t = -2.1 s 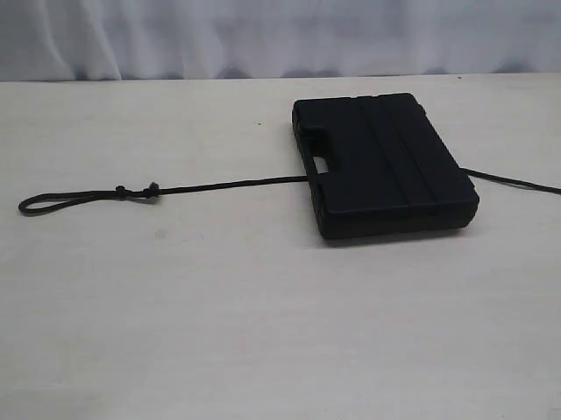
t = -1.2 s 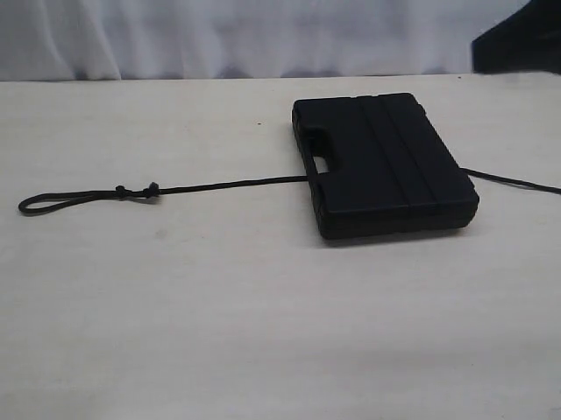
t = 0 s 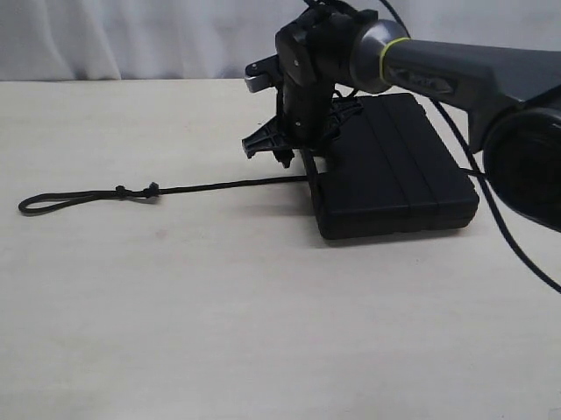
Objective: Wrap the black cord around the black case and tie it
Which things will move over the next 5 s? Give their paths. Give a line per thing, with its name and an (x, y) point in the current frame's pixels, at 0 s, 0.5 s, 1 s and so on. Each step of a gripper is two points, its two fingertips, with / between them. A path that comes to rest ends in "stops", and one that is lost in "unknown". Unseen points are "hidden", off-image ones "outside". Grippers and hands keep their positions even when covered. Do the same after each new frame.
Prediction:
black plastic case: (384, 165) (384, 165) (382, 162) (382, 150) (414, 146) (438, 135) (487, 125) (501, 124) (508, 124) stops
black cord with loop: (245, 184) (245, 184) (242, 184) (225, 185) (241, 187) (249, 186) (273, 185) stops
robot's right gripper: (284, 160)/(315, 148) (297, 169)/(318, 160) (298, 167)/(310, 163) (298, 125)/(312, 121) (355, 98)/(371, 95) (396, 76)/(412, 76) (468, 60)/(484, 62) (527, 66)/(546, 63) (526, 72)/(546, 67) (513, 96)/(536, 92) (517, 95)/(537, 91)

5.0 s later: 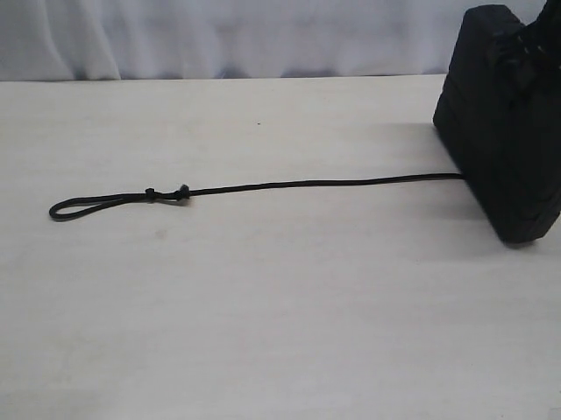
black plastic case: (506, 124) (505, 124) (504, 124) (506, 124) (505, 124) (508, 124) (509, 124) (509, 124) (509, 124) (516, 127) (533, 136)
robot's right gripper: (515, 95)/(539, 91) (515, 93)/(534, 89) (513, 92)/(532, 89) (498, 92)/(544, 85) (503, 91)/(539, 86) (504, 89)/(552, 82) (503, 82)/(549, 74) (507, 62)/(553, 54) (507, 57)/(554, 49) (505, 49)/(551, 41) (499, 51)/(543, 43)

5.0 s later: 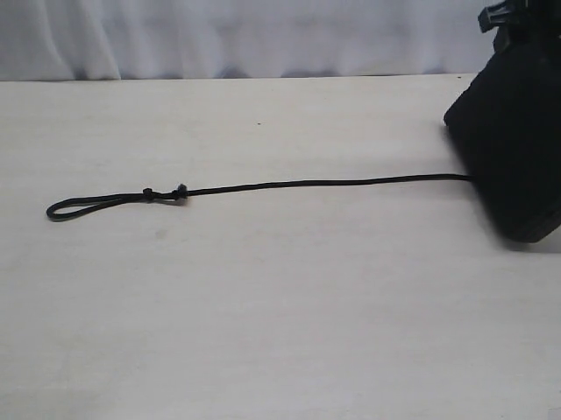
black plastic case: (533, 136) (559, 169) (559, 169) (559, 169) (559, 166) (551, 151) (513, 133) (465, 140) (445, 153) stops
robot's right gripper: (499, 51)/(543, 43) outside outside outside outside outside (555, 50)/outside (455, 61)/(474, 58) (425, 83)/(444, 78) (428, 103)/(452, 96) (427, 102)/(451, 95)

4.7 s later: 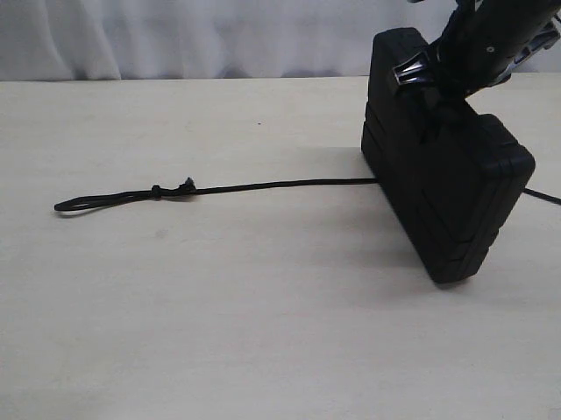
black cord with loop: (280, 185) (280, 185) (280, 185) (280, 185) (280, 185) (280, 185) (280, 185) (280, 185) (280, 185) (293, 162) (292, 165)
robot's left gripper: outside outside outside outside (109, 143)/(109, 143) (85, 167)/(110, 190) (100, 216)/(105, 218) (160, 237)/(160, 237) (107, 190)/(120, 199) (209, 245)/(211, 245) (196, 232)/(214, 244)

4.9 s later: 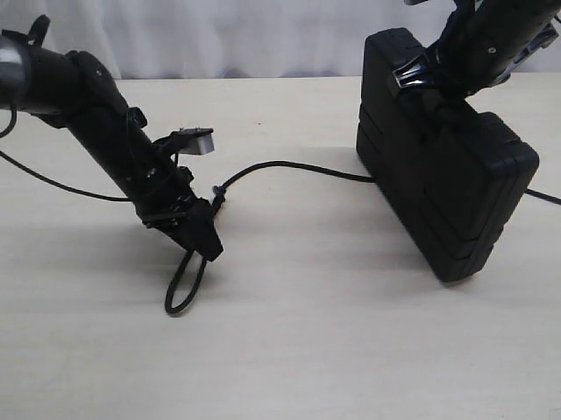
black cord with loop: (292, 165) (292, 165) (292, 165) (298, 171) (302, 176) (302, 176) (309, 178) (317, 180) (353, 174) (370, 167) (367, 161)
robot's left gripper: (197, 246)/(216, 255) (165, 156)/(191, 171) (180, 215)/(180, 216) (233, 290)/(233, 290) (226, 256)/(225, 266) (237, 230)/(210, 257) (254, 233)/(223, 254) (243, 247)/(242, 248) (311, 173)/(312, 175) (325, 135)/(326, 136) (322, 120)/(324, 120)

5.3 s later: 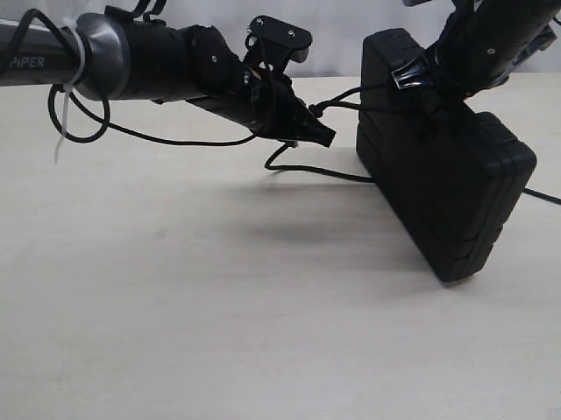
black plastic case: (444, 156) (444, 156) (439, 156) (428, 158) (421, 159) (422, 159) (418, 160) (414, 162) (413, 162) stops
black cord with loop: (365, 159) (367, 163) (367, 164) (369, 164) (378, 166) (391, 166) (391, 162) (396, 158) (407, 145) stops
robot's left gripper: (307, 126)/(308, 127) (304, 142)/(306, 143) (299, 157)/(300, 157) (312, 149)/(314, 150) (336, 162)/(337, 163) (377, 167)/(377, 168) (372, 140)/(373, 141) (374, 136)/(375, 138) (374, 136)/(375, 137) (374, 139)/(375, 141) (373, 139)/(375, 142)
robot's right gripper: (425, 106)/(448, 99) (425, 106)/(448, 98) (417, 110)/(448, 99) (404, 114)/(434, 103) (393, 117)/(422, 107) (392, 116)/(421, 105) (382, 118)/(411, 108) (383, 98)/(420, 86) (493, 63)/(542, 73) (431, 56)/(459, 76) (441, 71)/(443, 73)

